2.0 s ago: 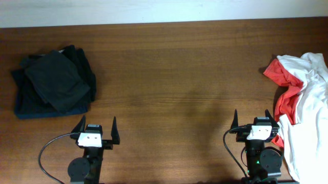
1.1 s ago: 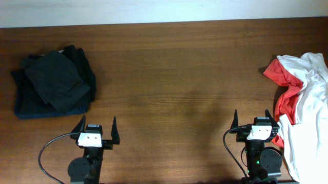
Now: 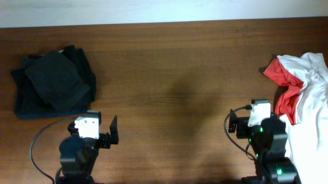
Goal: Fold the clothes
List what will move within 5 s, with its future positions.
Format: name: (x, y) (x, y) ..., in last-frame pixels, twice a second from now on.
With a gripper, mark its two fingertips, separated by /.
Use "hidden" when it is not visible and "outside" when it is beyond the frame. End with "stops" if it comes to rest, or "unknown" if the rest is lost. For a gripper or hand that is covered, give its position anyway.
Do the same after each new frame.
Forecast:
white t-shirt: (309, 115) (309, 115) (309, 115) (309, 115) (307, 113) (309, 105) (310, 106) (299, 111) (299, 111) (301, 110) (305, 106)
robot's right gripper: (232, 111)/(259, 109) (254, 105)/(279, 116) (281, 121)/(294, 134) (282, 119)/(294, 131) (288, 125)/(288, 125) (310, 96)/(310, 96) outside (318, 82)/outside (281, 99)/(290, 106) (275, 105)/(276, 105) (311, 80)/(312, 80)

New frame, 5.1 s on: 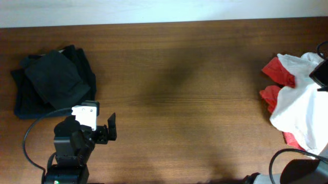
white t-shirt: (305, 105) (276, 102) (225, 108) (211, 117) (211, 117) (205, 113) (160, 95) (149, 91) (149, 91) (149, 91) (158, 90)
red t-shirt with white lettering: (298, 106) (298, 108) (297, 109) (295, 110) (295, 110) (294, 110) (292, 110) stops
robot's left gripper: (85, 113)/(113, 115) (85, 113)/(113, 115) (85, 113)/(113, 115) (101, 113)/(126, 117) (132, 129)/(150, 125) (149, 118)/(149, 118) (94, 77)/(116, 70) (120, 119)/(142, 115) stops
robot's right gripper: (316, 78)/(316, 78) (284, 43)/(284, 43) (188, 69)/(192, 68) (225, 72)/(251, 73) (237, 69)/(263, 74) (237, 69)/(263, 74) (237, 69)/(263, 74) (219, 87)/(235, 88) (200, 99)/(214, 99) (198, 97)/(203, 97) (239, 74)/(239, 74)

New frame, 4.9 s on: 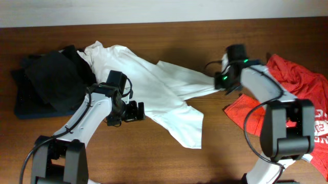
white t-shirt: (151, 91) (187, 87) (187, 87) (187, 87) (174, 90) (169, 88) stops
red t-shirt with white lettering: (291, 110) (291, 110) (291, 110) (291, 110) (291, 110) (291, 110) (293, 110) (295, 110) (298, 110) (301, 110) (301, 110)
robot's left gripper: (121, 120)/(143, 116) (121, 120)/(143, 116) (145, 109)/(161, 109) (166, 124)/(180, 125) (134, 107)/(134, 107) (119, 123)/(138, 119) (121, 120)/(140, 117) stops
robot's right gripper: (222, 85)/(222, 85) (277, 73)/(286, 78) (271, 79)/(286, 86) (269, 83)/(283, 90) (268, 83)/(283, 90) (238, 98)/(252, 102) (241, 123)/(241, 124) (261, 116)/(263, 117) (277, 99)/(283, 107) (247, 105)/(257, 113) (255, 108)/(258, 111)

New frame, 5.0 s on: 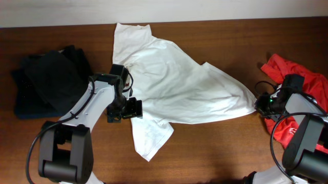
white t-shirt: (170, 89) (170, 89) (194, 91) (223, 95) (223, 95) (223, 95) (223, 95) (220, 94) (198, 85) (192, 83) (192, 83)
robot's left gripper: (121, 120)/(141, 116) (121, 120)/(141, 116) (130, 115)/(151, 111) (169, 107)/(187, 111) (182, 111)/(194, 114) (180, 111)/(189, 113) (178, 106)/(188, 108) (182, 110)/(182, 110) (123, 94)/(137, 91) (146, 115)/(160, 113) (138, 116)/(152, 113)
robot's right gripper: (255, 108)/(258, 111) (253, 110)/(253, 110) (316, 69)/(316, 69) (316, 71)/(316, 71) (316, 71)/(316, 71) (316, 72)/(316, 72) (316, 72)/(316, 72) (316, 72)/(316, 72) (293, 74)/(293, 74) (291, 77)/(292, 77) (291, 77)/(292, 77)

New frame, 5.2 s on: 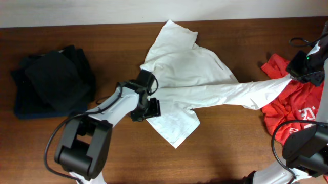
white t-shirt: (192, 83) (192, 81) (192, 77) (173, 70) (184, 79) (180, 36) (174, 36) (178, 73) (178, 84) (174, 85) (173, 85)
robot's left gripper: (142, 116)/(157, 113) (148, 112)/(148, 112) (137, 88)/(137, 88) (77, 51)/(77, 51) (60, 45)/(60, 45) outside (86, 37)/(86, 37) (119, 114)/(119, 114) (102, 133)/(102, 133) (103, 107)/(103, 107) (107, 96)/(107, 96)
robot's right gripper: (291, 77)/(291, 77) (291, 77)/(291, 77) (287, 80)/(287, 80) (305, 59)/(305, 59) outside outside (289, 34)/(289, 35) (262, 106)/(262, 106) (264, 127)/(264, 127) (264, 99)/(265, 99) (257, 88)/(257, 88)

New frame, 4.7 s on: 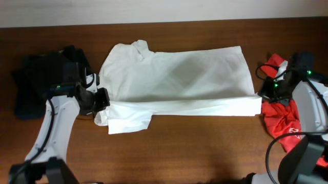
robot's left gripper: (106, 103)/(106, 103) (107, 91)/(107, 91) (108, 90)/(108, 90) (106, 82)/(109, 81) (121, 91)/(128, 89) (139, 106)/(149, 107) (143, 107)/(143, 107) (141, 95)/(141, 95) (137, 79)/(142, 79) (109, 94)/(118, 92) (110, 103)/(114, 102)
robot's right gripper: (261, 94)/(261, 94) (256, 87)/(256, 87) (245, 87)/(253, 91) (245, 98)/(249, 100) (244, 107)/(245, 107) stops

